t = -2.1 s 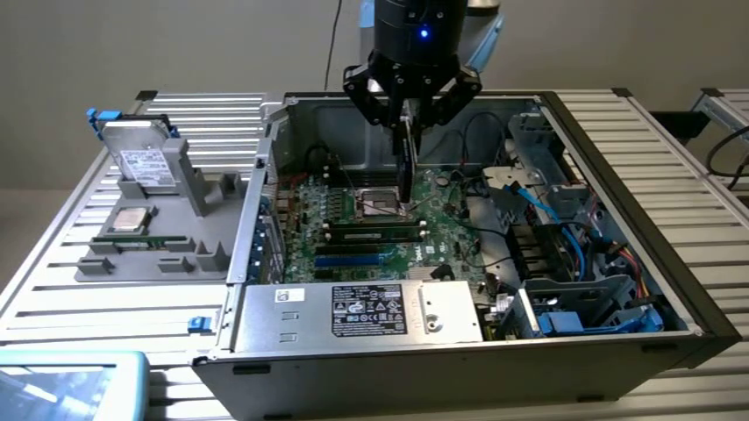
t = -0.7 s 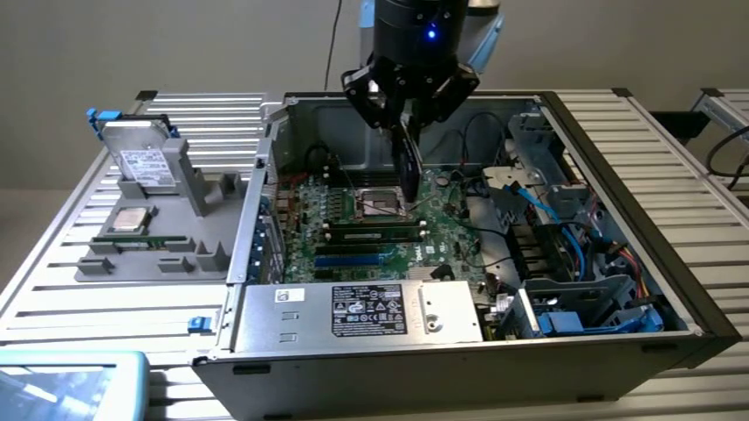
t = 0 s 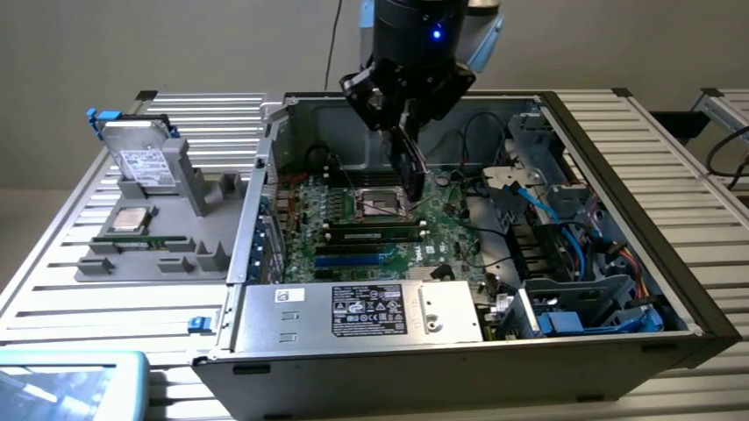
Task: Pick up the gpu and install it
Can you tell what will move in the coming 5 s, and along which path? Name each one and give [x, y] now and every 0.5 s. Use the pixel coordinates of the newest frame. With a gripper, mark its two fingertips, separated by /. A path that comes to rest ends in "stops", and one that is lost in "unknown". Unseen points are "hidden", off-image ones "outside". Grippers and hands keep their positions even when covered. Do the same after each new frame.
graphics card: [400, 149] [398, 148] [396, 147] [394, 147] [391, 147] [388, 147] [385, 147] [383, 148] [380, 149] stops
gripper: [405, 145]/[390, 148] [403, 145]/[389, 149] [401, 145]/[387, 149] [399, 145]/[386, 150] [397, 145]/[385, 151] [395, 146]/[384, 152] [393, 146]/[383, 153] [392, 147]/[383, 155] stops

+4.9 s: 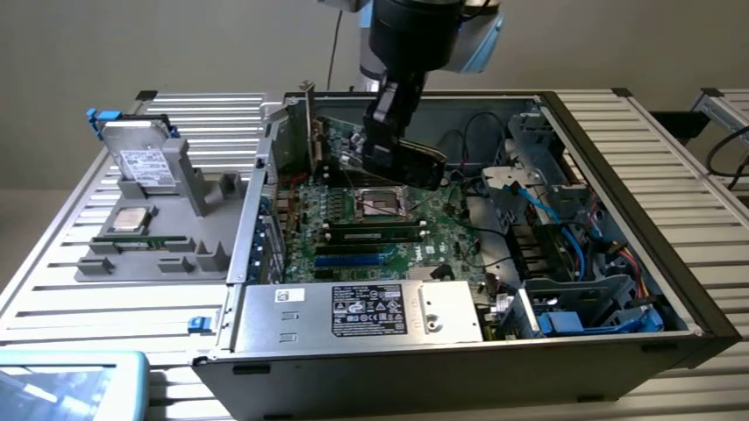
graphics card: [377, 151] [377, 153] [378, 156] [381, 160] [385, 164] [385, 167] [382, 172] [374, 177] [367, 180] [363, 181] [360, 181]
gripper: [388, 151]/[382, 160] [389, 152]/[385, 162] [389, 154]/[386, 164] [392, 155]/[391, 165] [396, 159]/[395, 169] [396, 163]/[397, 173] [394, 167]/[395, 177] [382, 173]/[383, 183] [377, 175]/[378, 185] stops

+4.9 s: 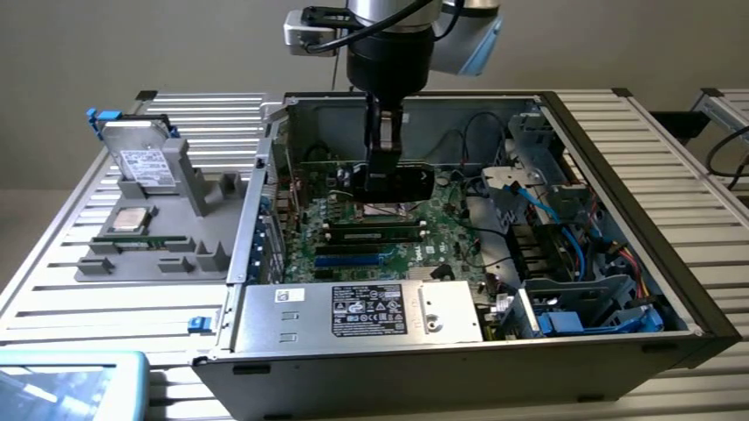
graphics card: [360, 181] [359, 182] [358, 184] [357, 187] [355, 194] [353, 201] [351, 208] [351, 211] [350, 214] stops
gripper: [374, 176]/[374, 186] [373, 176]/[373, 186] [371, 178]/[372, 189] [370, 181]/[371, 192] [369, 189]/[369, 199] [367, 196]/[367, 207] [364, 203]/[364, 214] [362, 210]/[362, 221] stops

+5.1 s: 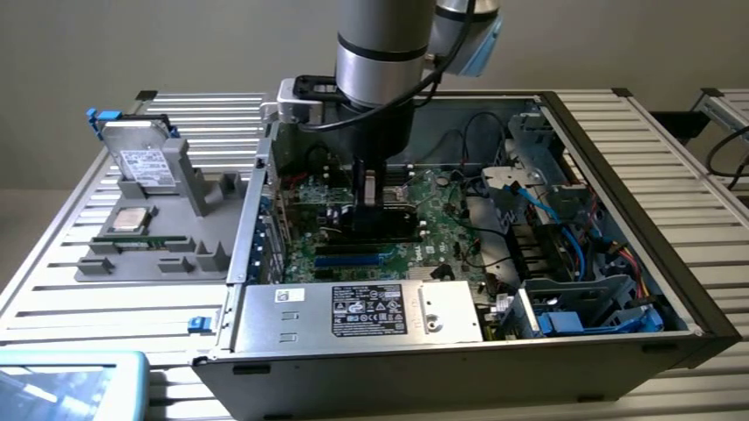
graphics card: [349, 220] [347, 222] [346, 223] [344, 227] [342, 231] [340, 234] [339, 237] stops
gripper: [361, 214]/[361, 225] [361, 215]/[361, 226] [359, 217]/[360, 228] [358, 222]/[358, 233] [354, 225]/[354, 236] [354, 229]/[353, 240] [353, 232]/[353, 243] stops

